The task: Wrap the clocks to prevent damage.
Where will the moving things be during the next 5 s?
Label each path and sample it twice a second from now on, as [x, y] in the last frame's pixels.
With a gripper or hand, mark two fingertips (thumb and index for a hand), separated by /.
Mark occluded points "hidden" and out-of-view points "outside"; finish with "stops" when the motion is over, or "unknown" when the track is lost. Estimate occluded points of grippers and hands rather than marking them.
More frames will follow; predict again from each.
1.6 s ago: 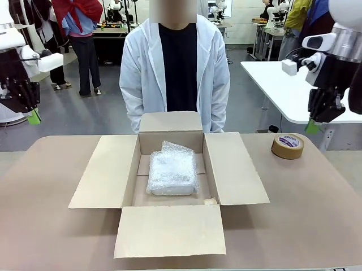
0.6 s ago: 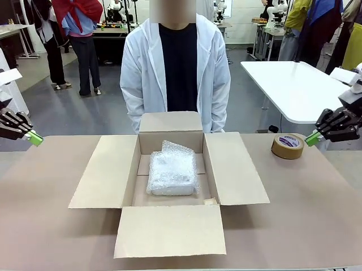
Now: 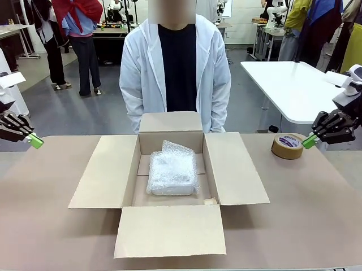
hand on the left: outside outside outside [158, 121]/[156, 126] [130, 156]/[123, 167] [141, 157]/[131, 173] [152, 159]/[139, 178] [160, 160]/[146, 182] [160, 162]/[145, 180] stops
hand on the right: outside outside [183, 127]/[185, 131] [182, 133]/[186, 141] [182, 132]/[185, 141] [182, 132]/[185, 141] [182, 132]/[185, 142] [182, 132]/[185, 142] outside outside outside

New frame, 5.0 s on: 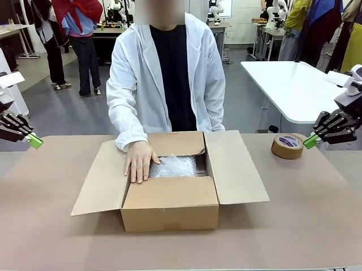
brown cardboard box: [170, 180] [170, 180] [170, 180] [170, 180] [170, 180] [170, 179] [170, 179] [167, 179] [164, 179] [161, 181] [161, 182]
robot's right gripper: [306, 147]/[306, 147] [306, 147]/[306, 147] [287, 152]/[287, 152] [269, 165]/[269, 165] [258, 176]/[258, 176] [250, 169]/[250, 169] [245, 160]/[245, 160] [236, 147]/[236, 147] [219, 152]/[219, 152] [208, 153]/[208, 153] [197, 160]/[197, 160]

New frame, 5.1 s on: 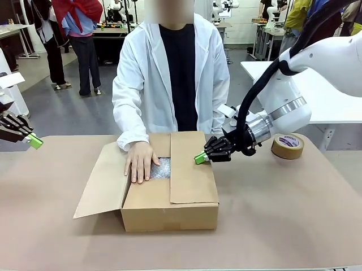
brown cardboard box: [161, 182] [160, 182] [160, 181] [160, 181] [160, 181] [160, 181] [160, 181] [160, 180] [162, 179] [168, 179] [170, 181]
hand on the left: [160, 165]/[147, 180] [156, 149]/[148, 161] [153, 133]/[148, 141] outside outside outside outside outside outside outside outside
robot's left gripper: [40, 147]/[41, 147] [40, 147]/[40, 147] [40, 147]/[40, 147] [40, 147]/[40, 147] [44, 146]/[44, 146] [70, 162]/[70, 162] [85, 178]/[85, 178] [92, 172]/[92, 172] [98, 156]/[98, 156] [126, 153]/[126, 153] [137, 162]/[137, 162]

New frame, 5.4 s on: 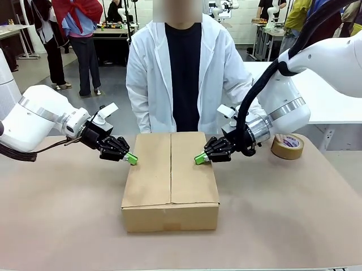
roll of brown packing tape: [287, 146] [282, 145] [220, 117] [181, 113] [172, 125] [170, 136] [169, 139] [167, 142] [168, 143] [168, 143] [167, 131]
hand on the left: outside outside [175, 105]/[172, 110] [175, 95]/[173, 97] [169, 120]/[166, 125] [167, 153]/[164, 162] [169, 181]/[167, 189] [172, 209]/[169, 217] [179, 212]/[173, 217] [189, 202]/[176, 217] [193, 195]/[176, 219]
hand on the right: [271, 139]/[282, 140] [267, 138]/[279, 137] [216, 104]/[222, 110] [183, 98]/[186, 105] [172, 107]/[178, 116] [168, 118]/[177, 129] [167, 125]/[176, 134] [165, 132]/[175, 140] [166, 132]/[175, 141] [167, 125]/[175, 135] [166, 111]/[174, 122]

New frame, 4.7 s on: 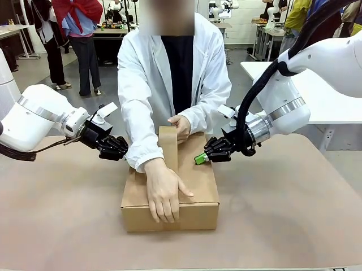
roll of brown packing tape: [168, 142] [167, 123] [169, 117] [170, 128] [170, 132] [170, 134] [172, 129] [220, 136] [283, 149] stops
hand on the left: [193, 195]/[176, 219] [193, 195]/[176, 219] [193, 194]/[176, 219] [193, 194]/[176, 219] [192, 191]/[178, 214] [187, 161]/[179, 179] [181, 135]/[179, 148] [177, 132]/[180, 142] [175, 132]/[178, 138] [174, 119]/[173, 124] outside
hand on the right: [168, 120]/[175, 132] [164, 106]/[173, 115] [166, 102]/[174, 110] [169, 117]/[175, 124] [169, 123]/[176, 128] [169, 125]/[176, 130] [169, 119]/[177, 125] [211, 129]/[220, 131] [256, 141]/[265, 139] [215, 120]/[215, 125] outside

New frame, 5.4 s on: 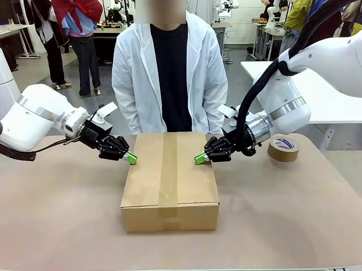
brown cardboard box: [170, 182] [170, 182] [170, 182] [170, 180] [172, 171] [184, 143] [239, 113] [275, 90] [293, 83] [309, 84] [318, 85]
hand on the left: outside outside outside [143, 130]/[133, 149] [144, 125]/[135, 139] [156, 105]/[147, 117] [195, 89]/[196, 100] [239, 79]/[249, 88] [256, 76]/[264, 84] outside outside
hand on the right: outside outside outside [202, 129]/[211, 148] [200, 123]/[210, 137] [206, 105]/[215, 115] [231, 84]/[239, 88] [245, 71]/[254, 71] [251, 69]/[259, 67] [257, 71]/[265, 68] outside
robot's left gripper: [136, 162]/[137, 162] [117, 144]/[117, 144] [78, 120]/[78, 120] [82, 126]/[83, 126] [82, 125]/[83, 125] [82, 125]/[83, 125] [77, 126]/[84, 122] [71, 126]/[84, 117] [65, 127]/[85, 114] stops
robot's right gripper: [195, 161]/[195, 161] [208, 143]/[208, 143] [233, 123]/[233, 123] [231, 129]/[231, 129] [231, 128]/[231, 128] [231, 128]/[231, 128] [231, 124]/[234, 129] [231, 122]/[236, 131] [233, 119]/[241, 132] [233, 120]/[241, 132] [236, 117]/[245, 129]

